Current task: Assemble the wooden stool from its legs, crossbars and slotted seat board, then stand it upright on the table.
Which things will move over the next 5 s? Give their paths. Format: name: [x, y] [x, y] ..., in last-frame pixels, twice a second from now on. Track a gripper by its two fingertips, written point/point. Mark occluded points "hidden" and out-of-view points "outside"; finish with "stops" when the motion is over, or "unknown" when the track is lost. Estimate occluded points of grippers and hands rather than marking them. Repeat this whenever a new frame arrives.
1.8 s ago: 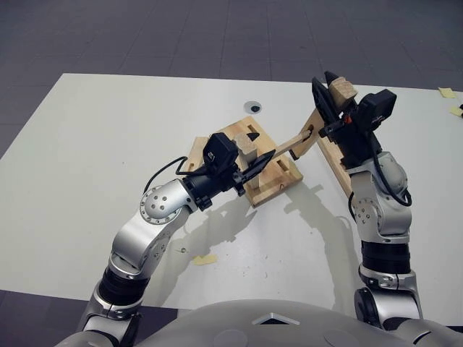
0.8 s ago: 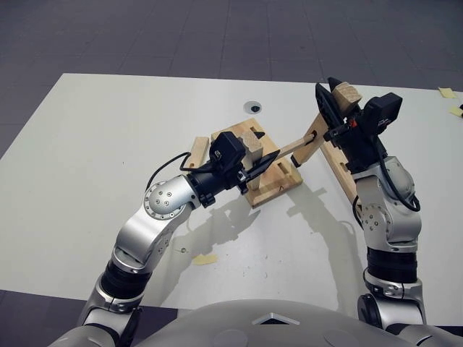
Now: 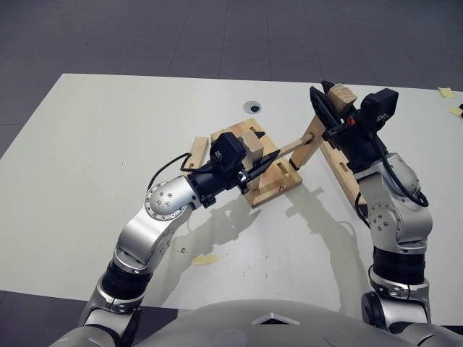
slotted wooden seat board: [256, 161] [255, 162] [254, 162] [252, 163] [249, 164] [248, 164] [247, 164] [248, 159] [248, 153] [247, 149] [243, 150]
wooden stool leg: [253, 158] [252, 158] [250, 159] [249, 159] [243, 159] [241, 159] [241, 159] [235, 152] [230, 145] [231, 140] [234, 143]
wooden stool leg: [322, 127] [321, 127] [319, 128] [313, 127] [305, 126] [302, 128] [302, 130] [302, 129] [302, 127] [305, 122] [299, 118]
short wooden crossbar: [286, 150] [285, 149] [283, 150] [280, 149] [274, 148] [272, 149] [271, 150] [268, 147] [264, 143] [267, 139] [266, 138]
left gripper: [265, 132]/[280, 150] [264, 133]/[279, 150] [262, 133]/[278, 150] [261, 134]/[275, 150] [255, 134]/[267, 150] [253, 135]/[265, 151] [254, 135]/[266, 152] [247, 117]/[263, 136] [238, 87]/[261, 110] [226, 3]/[277, 29] [251, 27]/[304, 50]
right gripper: [311, 86]/[323, 80] [316, 85]/[326, 80] [314, 89]/[323, 85] [304, 90]/[313, 86] [295, 91]/[305, 86] [293, 96]/[303, 92] [292, 104]/[302, 99] [290, 118]/[301, 113] [292, 119]/[305, 114] [325, 35]/[344, 37] [308, 52]/[334, 54]

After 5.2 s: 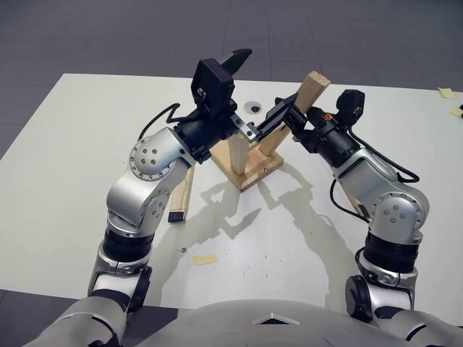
slotted wooden seat board: [239, 150] [234, 149] [240, 139] [252, 133] [265, 134] [265, 134] [265, 134] [265, 134] [264, 135] [264, 135] [268, 140]
wooden stool leg: [237, 145] [237, 144] [269, 127] [303, 105] [326, 87] [326, 87] [326, 87] [326, 86] stops
wooden stool leg: [294, 114] [290, 110] [294, 90] [290, 71] [281, 61] [281, 61] [281, 61] [280, 61] [276, 61] [275, 61] [271, 65]
short wooden crossbar: [265, 137] [263, 132] [280, 112] [294, 92] [300, 79] [300, 79] [300, 79] [299, 79] [297, 78] stops
left gripper: [252, 50]/[298, 94] [184, 0]/[235, 0] [170, 0]/[219, 0] [165, 2]/[211, 0] [177, 18]/[218, 17] [191, 54]/[228, 60] [204, 89]/[239, 103] [203, 109]/[230, 135] [216, 102]/[243, 129] [201, 88]/[234, 105] [199, 94]/[233, 111]
right gripper: [276, 98]/[304, 101] [365, 0]/[391, 0] [318, 68]/[355, 49] [278, 102]/[322, 72] [264, 98]/[306, 72] [272, 116]/[309, 97] [281, 134]/[311, 121] [295, 109]/[327, 103] [296, 102]/[329, 97] [269, 125]/[300, 114] [263, 149]/[289, 124]

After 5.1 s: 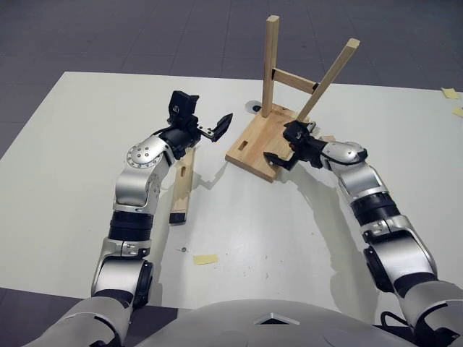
slotted wooden seat board: [269, 142] [265, 143] [260, 144] [255, 145] [257, 146] [265, 148] [274, 151] [282, 153] stops
wooden stool leg: [326, 82] [322, 85] [318, 88] [313, 90] [316, 91] [316, 88] [316, 84] stops
wooden stool leg: [270, 66] [266, 67] [263, 68] [259, 69] [261, 69] [259, 73] [256, 78] [253, 82] stops
short wooden crossbar: [294, 81] [291, 83] [287, 84] [283, 86] stops
left gripper: [200, 96]/[233, 114] [201, 108]/[231, 129] [203, 119]/[229, 144] [204, 131]/[227, 159] [187, 110]/[213, 135] [202, 117]/[225, 144] [226, 129]/[244, 161] [230, 127]/[249, 157] [171, 77]/[210, 94] [172, 88]/[210, 107] [165, 89]/[203, 108]
right gripper: [263, 153]/[288, 126] [266, 160]/[293, 136] [268, 166]/[299, 147] [271, 173]/[304, 157] [281, 163]/[316, 150] [294, 152]/[330, 142] [307, 141]/[345, 133] [327, 135]/[366, 129] [362, 152]/[400, 143] [362, 177]/[390, 168] [364, 180]/[379, 175]

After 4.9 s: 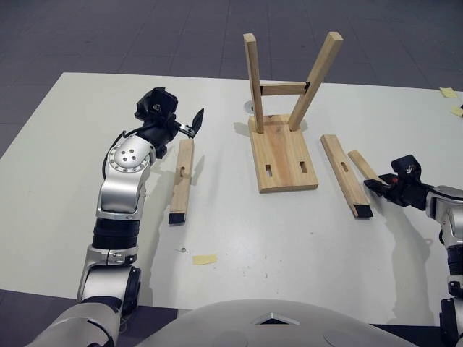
short wooden crossbar: [367, 173] [358, 142] [314, 44] [261, 74] [249, 84] [209, 71] [171, 132] [168, 153] [169, 159] [171, 160] [172, 159]
left gripper: [165, 88]/[203, 108] [178, 74]/[213, 89] [237, 15]/[257, 10] [248, 44]/[265, 44] [255, 58]/[269, 60] [212, 47]/[224, 47] [165, 114]/[174, 113] [161, 136]/[170, 135] [164, 143]/[174, 142] [167, 137]/[179, 138] [172, 110]/[198, 114]
right gripper: [364, 181]/[379, 176] [357, 156]/[371, 149] [315, 76]/[336, 64] [263, 101]/[281, 88] [252, 110]/[269, 97] [248, 115]/[274, 95] [254, 119]/[301, 88] [258, 120]/[310, 86] [259, 119]/[311, 87] [262, 115]/[316, 81] [261, 113]/[314, 79]

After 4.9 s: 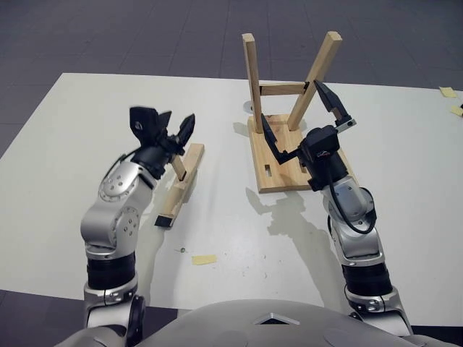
wooden stool leg: [180, 185] [179, 184] [208, 201] [236, 217] [249, 224] [252, 224] [249, 224] [222, 223] [216, 223] stops
short wooden crossbar: [174, 159] [167, 160] [188, 182] [208, 204] [220, 210] [229, 206] [240, 209] [194, 214] [185, 215] stops
yellow paper note: [204, 260] [204, 260] [222, 275] [240, 291] [247, 298] stops
left gripper: [171, 111]/[194, 114] [172, 106]/[213, 117] [166, 111]/[207, 121] [160, 116]/[201, 126] [159, 120]/[199, 129] [161, 123]/[201, 133] [160, 121]/[199, 131] [148, 104]/[188, 111] [171, 152]/[198, 178] [193, 184]/[204, 224] [200, 187]/[213, 226]
right gripper: [261, 113]/[314, 80] [261, 112]/[314, 79] [259, 153]/[300, 121] [258, 195]/[286, 164] [257, 208]/[280, 176] [258, 205]/[281, 173] [262, 210]/[284, 181] [246, 203]/[267, 172] [238, 193]/[263, 168] [237, 190]/[265, 169] [242, 190]/[271, 171]

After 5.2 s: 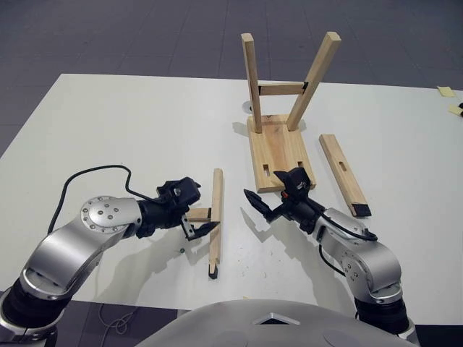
wooden stool leg: [216, 223] [216, 223] [204, 207] [174, 190] [174, 190] [181, 188] [192, 163] [211, 124] [239, 113] [244, 112] [248, 111]
short wooden crossbar: [185, 215] [185, 214] [176, 195] [153, 177] [153, 177] [160, 174] [173, 140] [190, 85] [220, 60] [230, 59] [239, 57]
left gripper: [200, 186]/[219, 223] [213, 189]/[226, 228] [205, 173]/[214, 213] [179, 155]/[196, 192] [152, 176]/[177, 205] [163, 198]/[181, 219] [171, 178]/[180, 187] [181, 134]/[186, 147] [199, 113]/[202, 133] [203, 111]/[206, 132] [207, 109]/[211, 131]
right gripper: [244, 189]/[273, 172] [245, 186]/[275, 170] [244, 185]/[274, 168] [242, 186]/[273, 168] [247, 187]/[278, 171] [250, 184]/[282, 169] [251, 173]/[283, 163] [265, 133]/[290, 114] [291, 82]/[303, 36] [293, 85]/[300, 52] [295, 89]/[298, 68]

